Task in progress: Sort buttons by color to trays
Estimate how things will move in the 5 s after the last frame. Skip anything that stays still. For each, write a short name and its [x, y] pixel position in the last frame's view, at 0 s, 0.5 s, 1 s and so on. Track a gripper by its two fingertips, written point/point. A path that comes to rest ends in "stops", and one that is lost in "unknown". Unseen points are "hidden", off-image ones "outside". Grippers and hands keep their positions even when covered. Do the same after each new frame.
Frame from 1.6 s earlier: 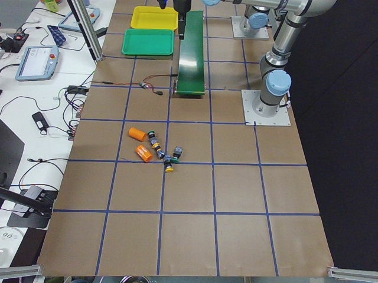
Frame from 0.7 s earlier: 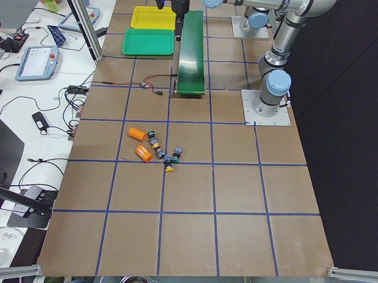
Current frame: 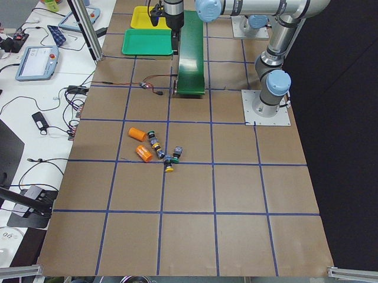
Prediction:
plain orange cylinder: [137, 134] [137, 134] [137, 134] [138, 134] [144, 122] [156, 95] [174, 79] [185, 73] [190, 71] hidden hidden
robot's left gripper: [175, 62]/[176, 49] [156, 109]/[161, 95] [134, 135]/[143, 122] [136, 141]/[144, 128] [136, 136]/[142, 130] [149, 104]/[156, 98] [172, 84]/[179, 80] [183, 76]/[191, 73] [185, 77]/[198, 71] [181, 73]/[193, 65] [164, 106]/[173, 93]

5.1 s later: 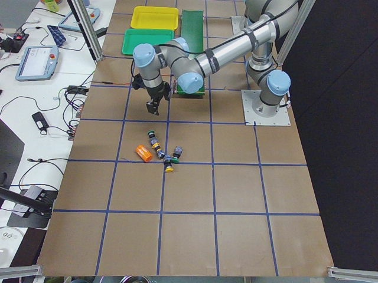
plain orange cylinder: hidden hidden hidden [192, 62] [192, 60] [192, 58] [192, 56] [193, 55] [193, 53] [193, 51] [192, 49]
orange cylinder with white print: [144, 153] [144, 153] [144, 153] [144, 152] [145, 149] [154, 125] [169, 90] [180, 69] [187, 69] [193, 69] [195, 67]
robot's left gripper: [161, 110]/[170, 97] [144, 145]/[153, 130] [137, 157]/[145, 142] [140, 158]/[147, 144] [142, 156]/[146, 147] [142, 129]/[147, 122] [158, 89]/[165, 83] [178, 71]/[185, 67] [183, 74]/[192, 71] [178, 74]/[191, 68] [166, 95]/[179, 86]
robot's right gripper: outside [188, 1]/outside [194, 8]/[189, 1] [198, 12]/[188, 8] [198, 10]/[186, 9] [199, 15]/[187, 12] [201, 18]/[189, 16] stops

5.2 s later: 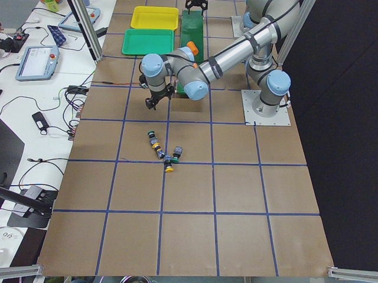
plain orange cylinder: [192, 48] [192, 46] [192, 45] [191, 44] hidden hidden hidden hidden hidden [191, 32] [191, 31]
green push button: [152, 137] [152, 137] [152, 137] [154, 132] [162, 114] [170, 96] [180, 83] [190, 72] stops
robot's left gripper: [158, 105]/[171, 96] [147, 129]/[162, 121] [147, 142]/[162, 135] [150, 143]/[161, 138] [155, 128]/[162, 125] [168, 98]/[175, 96] [182, 78]/[188, 75] [188, 75]/[194, 72] [182, 76]/[193, 71] [161, 91]/[175, 82] [150, 129]/[161, 117]

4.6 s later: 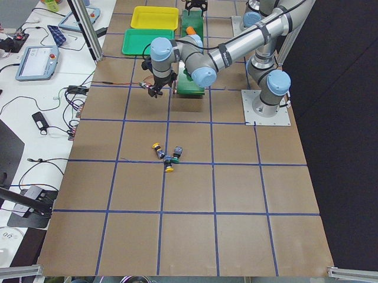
plain orange cylinder: [191, 32] [191, 30] [191, 29] [191, 28] [191, 26] [192, 24] hidden hidden hidden [193, 21] [193, 21]
orange cylinder with white print: hidden hidden hidden [192, 44] [192, 41] hidden hidden hidden hidden [191, 33] [191, 32]
green push button: [188, 72] [189, 69] [189, 66] [189, 64] [189, 62] hidden hidden hidden hidden [187, 49] [188, 49]
yellow push button: [158, 150] [158, 150] [158, 150] [158, 150] [160, 131] [173, 92] [180, 80] [186, 76] [189, 74] [190, 71] [189, 69]
robot's left gripper: [155, 100]/[168, 90] [151, 138]/[162, 126] [156, 152]/[165, 139] [156, 157]/[165, 144] [160, 141]/[163, 136] [167, 97]/[172, 94] [185, 79]/[190, 77] [187, 77]/[193, 75] [177, 81]/[190, 76] [170, 116]/[182, 108] [170, 139]/[185, 133]

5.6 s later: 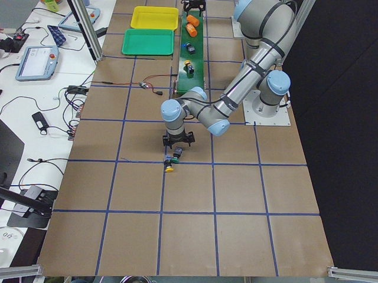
plain orange cylinder: [193, 20] [192, 19] [191, 18] [191, 17] [190, 16] hidden hidden hidden [189, 13] hidden hidden
orange cylinder with white print: [191, 30] [191, 29] [191, 27] [191, 26] [190, 25] hidden hidden hidden [188, 21] [189, 19] [190, 18]
green push button: [189, 48] [189, 46] [190, 44] [190, 43] hidden hidden hidden hidden [191, 34] [191, 33] [191, 31]
yellow push button: [189, 67] [189, 65] [189, 63] [189, 61] [190, 61] hidden hidden hidden [190, 51] [190, 50] [190, 48]
green push button: [177, 155] [176, 152] [176, 149] [175, 135] [174, 94] [180, 77] hidden hidden hidden hidden hidden
robot's left gripper: [173, 147]/[189, 145] [173, 152]/[190, 150] [172, 153]/[183, 152] [171, 133]/[178, 131] [169, 90]/[177, 89] [179, 68]/[186, 68] [186, 71]/[197, 69] [172, 81]/[187, 76] [165, 122]/[179, 114] [158, 156]/[172, 145] [162, 163]/[177, 153]

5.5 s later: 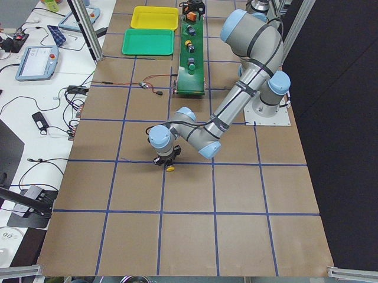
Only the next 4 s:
orange cylinder with white print: [191, 16] [189, 14] [186, 12] [184, 9] [182, 7] [183, 7] [185, 7] [187, 6] [191, 5]
green push button: [191, 29] [191, 28] [191, 27] hidden hidden hidden hidden [162, 33] [163, 38]
yellow push button: [190, 46] hidden hidden hidden hidden hidden hidden [190, 34] [190, 32]
green push button: [191, 64] hidden hidden hidden hidden hidden hidden [191, 50] [191, 48]
yellow push button: [169, 163] [167, 132] [167, 101] [177, 84] [186, 71] [189, 70] [191, 70] [193, 68] [193, 66]
robot's left gripper: [166, 162]/[174, 158] [163, 149]/[169, 145] [164, 100]/[170, 98] [179, 74]/[184, 72] [184, 73]/[189, 71] [179, 71]/[193, 67] [169, 55]/[183, 49] [177, 51]/[183, 39] [183, 52]/[185, 40]
robot's right gripper: [199, 22]/[187, 22] [199, 24]/[187, 24] [199, 26]/[188, 26] [198, 28]/[189, 29] [189, 25]/[184, 25] [172, 18]/[167, 18] [164, 26]/[158, 26] [167, 28]/[156, 28] [175, 25]/[163, 26]

